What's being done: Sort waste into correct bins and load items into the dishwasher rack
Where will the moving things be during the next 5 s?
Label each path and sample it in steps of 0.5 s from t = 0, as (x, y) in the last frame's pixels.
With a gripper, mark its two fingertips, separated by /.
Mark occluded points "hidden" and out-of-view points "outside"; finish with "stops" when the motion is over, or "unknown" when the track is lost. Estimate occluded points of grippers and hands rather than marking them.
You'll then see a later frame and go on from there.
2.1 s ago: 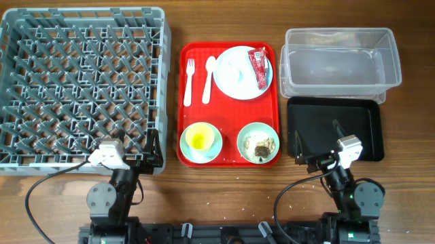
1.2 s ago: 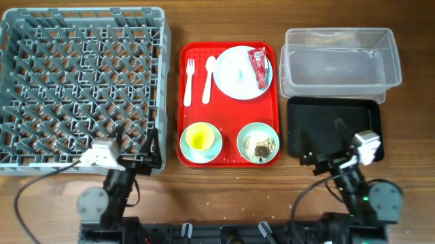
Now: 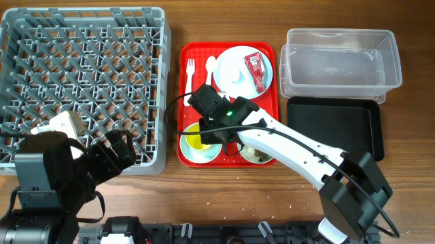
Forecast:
yellow cup: (200, 138) (231, 89) (210, 95) (184, 98) (180, 101) (153, 123) (137, 138) hidden hidden (136, 138) (136, 138)
green bowl: (258, 143) (258, 143) (258, 143) (258, 143) (258, 143) (258, 143) (258, 143) (258, 143) (259, 144) (260, 145) (299, 123)
rice and food scraps: (260, 147) (260, 147) (260, 147) (260, 147) (260, 147) (260, 147) (260, 147) (260, 147) (260, 148) (261, 149) (304, 131)
robot's left gripper: (90, 152)/(128, 134) (144, 128)/(171, 119) (180, 102)/(177, 98) (186, 105)/(183, 102) (168, 110)/(173, 105) (105, 157)/(121, 144) (116, 160)/(148, 143) (148, 139)/(176, 133) (136, 141)/(164, 128) (114, 154)/(146, 135) (123, 153)/(155, 133)
robot's right gripper: (209, 134)/(218, 133) (243, 88)/(243, 88) (213, 91)/(213, 91) (194, 93)/(194, 93) (199, 97)/(219, 94) (215, 112)/(241, 111) (215, 114)/(242, 113) (244, 115)/(266, 116) (233, 143)/(242, 143) (240, 147)/(240, 147) (286, 114)/(286, 114)

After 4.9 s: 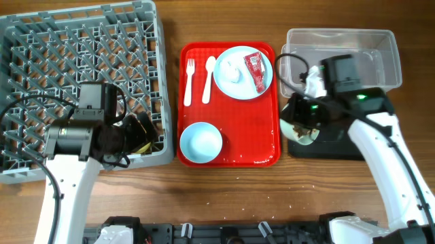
green bowl: (300, 124) (297, 117) (309, 113) (285, 127) (254, 136) stops
crumpled white napkin: (232, 70) (232, 70) (232, 70) (232, 70) (232, 70) hidden hidden (294, 76) hidden hidden (299, 74)
red wrapper: (256, 70) (256, 70) (256, 70) (256, 70) (256, 70) (256, 70) (256, 70) (256, 70) (255, 74) (256, 67) (317, 70)
rice and food scraps: (302, 129) (313, 141) (312, 138) stops
robot's right gripper: (281, 116)/(281, 116) (291, 114)/(291, 114) (306, 111)/(306, 111) (258, 133)/(258, 133) (219, 114)/(245, 110) (220, 78)/(240, 76) (258, 64)/(259, 64) (274, 54)/(294, 55) (251, 73)/(267, 71) (255, 70)/(256, 70) (312, 45)/(339, 51)

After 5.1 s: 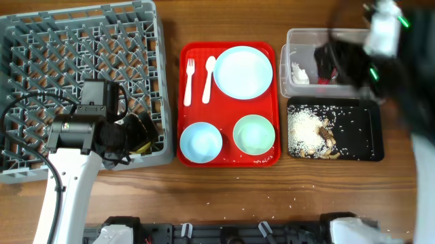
white plastic spoon: (209, 79) (209, 79) (209, 79) (209, 79) (209, 79) (209, 79) (209, 79) (209, 83) hidden (159, 104) (159, 104)
robot's left gripper: (123, 153)/(155, 133) (123, 153)/(155, 133) (123, 153)/(155, 133) (123, 153)/(155, 133) (179, 137)/(205, 130) (191, 86)/(211, 85) (198, 82)/(212, 84) (210, 85)/(210, 85) (163, 72)/(164, 72) (164, 80)/(185, 79) (186, 84)/(200, 85)
robot's right gripper: (316, 55)/(354, 61) (372, 99)/(428, 104) (308, 133)/(346, 130) (306, 125)/(343, 122) stops

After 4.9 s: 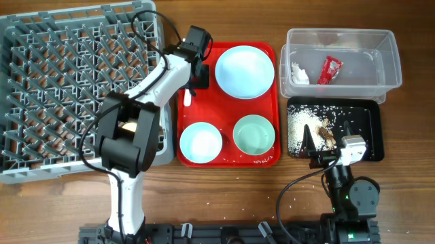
yellow cup: (136, 138) (136, 138) (136, 138) (136, 138) (136, 138) (136, 138) (128, 132) (122, 127) hidden (122, 127) (122, 127)
green bowl: (254, 135) (254, 135) (254, 135) (254, 135) (254, 135) (254, 135) (254, 135) (254, 135) (254, 135) (243, 133) (236, 129)
white plastic fork: (189, 82) (192, 84) (192, 85) (179, 96) (162, 110) (150, 117) (147, 114) (144, 112) stops
white plastic spoon: (159, 104) (159, 104) (159, 104) (159, 104) (159, 104) (159, 104) (156, 99) (154, 95) hidden (154, 95) (154, 95)
grey dishwasher rack: (81, 92) (81, 92) (81, 92) (81, 92) (81, 92) (81, 92) (83, 82) (84, 73) stops
robot's left gripper: (187, 82)/(202, 83) (187, 76)/(192, 76) (188, 83)/(202, 83) (190, 91)/(191, 91) (135, 88)/(147, 86) (157, 85)/(165, 84) (161, 86)/(162, 86) (153, 82)/(173, 85) (179, 96)/(196, 96) (235, 124)/(247, 125) (229, 124)/(244, 125)

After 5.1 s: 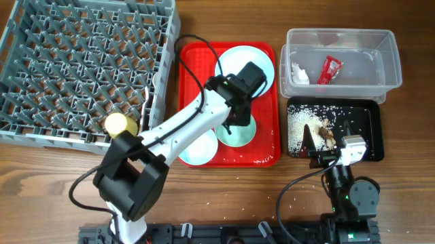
green bowl: (235, 127) (240, 120) (242, 117) (242, 117) (191, 91) (127, 58) (121, 57) (129, 65) (137, 72) (143, 85) (144, 87)
robot's left gripper: (223, 116)/(239, 118) (216, 121)/(218, 121) (215, 120)/(225, 121) (219, 116)/(226, 117) (203, 80)/(203, 80) (105, 52)/(105, 52) (114, 61)/(114, 61) (110, 62)/(110, 62) (132, 74)/(137, 75) (181, 99)/(202, 98) (218, 147)/(224, 147)

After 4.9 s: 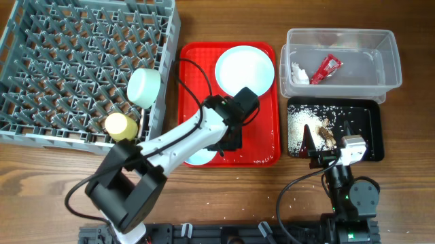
light blue bowl: (196, 144) (200, 144) (206, 143) (180, 105) (108, 67) (98, 63) hidden hidden (125, 77) hidden (125, 77)
light blue plate: (245, 72) (245, 72) (245, 72) (245, 72) (245, 72) (245, 72) (245, 72) (243, 79) (240, 89) (205, 62) (45, 45)
robot's left gripper: (217, 145)/(226, 145) (188, 133)/(206, 132) (182, 149)/(191, 147) (177, 127)/(177, 127) (83, 64)/(83, 64) (89, 71)/(89, 71) (94, 68)/(122, 72) (197, 74)/(223, 72) (212, 96)/(217, 94) (168, 67)/(168, 67) (30, 64)/(30, 64)

